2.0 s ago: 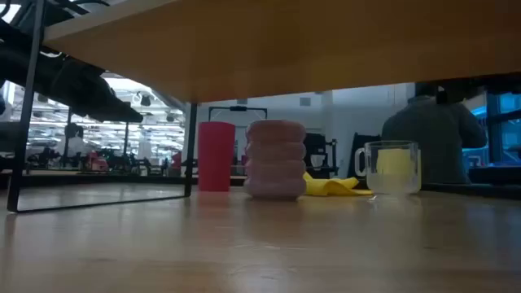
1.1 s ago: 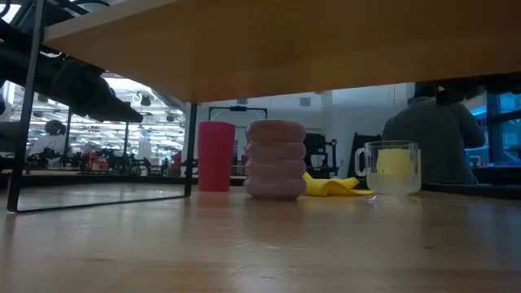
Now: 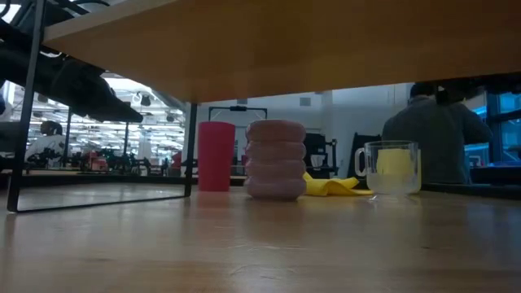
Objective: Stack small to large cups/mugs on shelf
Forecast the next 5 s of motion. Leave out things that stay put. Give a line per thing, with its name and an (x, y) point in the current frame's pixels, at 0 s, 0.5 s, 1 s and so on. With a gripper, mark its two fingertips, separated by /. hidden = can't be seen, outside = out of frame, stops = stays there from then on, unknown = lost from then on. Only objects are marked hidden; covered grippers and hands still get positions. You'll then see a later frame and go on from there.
left gripper: (141, 120)/(142, 116) (141, 120)/(142, 116) (141, 120)/(142, 116) (141, 120)/(142, 116) (141, 120)/(142, 116) (141, 120)/(142, 116) (131, 122)/(144, 113) (94, 126)/(144, 98) (104, 107)/(123, 82) outside outside

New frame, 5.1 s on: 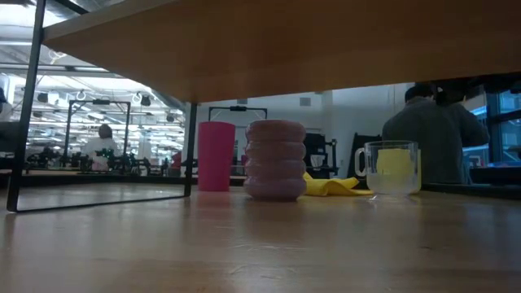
left gripper: outside outside (206, 119)/(212, 114) (210, 134)/(215, 131) (207, 133)/(209, 132) (206, 125)/(208, 123) outside outside outside outside outside

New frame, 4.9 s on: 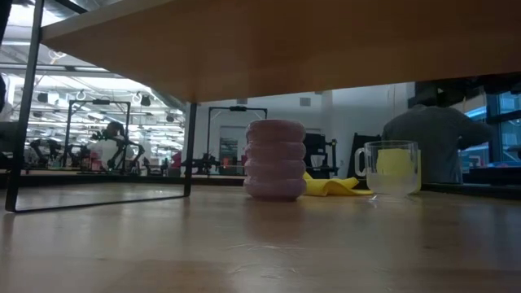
left gripper: outside outside outside outside outside outside outside (256, 111)/(259, 98) (257, 118)/(260, 109) (259, 128)/(262, 122) (260, 133)/(264, 132)

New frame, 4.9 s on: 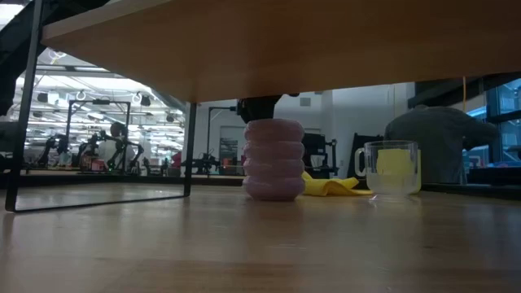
pale pink ribbed mug: (274, 160) (275, 150) (285, 92) hidden hidden hidden hidden hidden hidden hidden hidden
left gripper: (260, 135)/(264, 133) (260, 125)/(264, 124) (271, 68)/(274, 66) outside outside outside outside outside outside outside outside

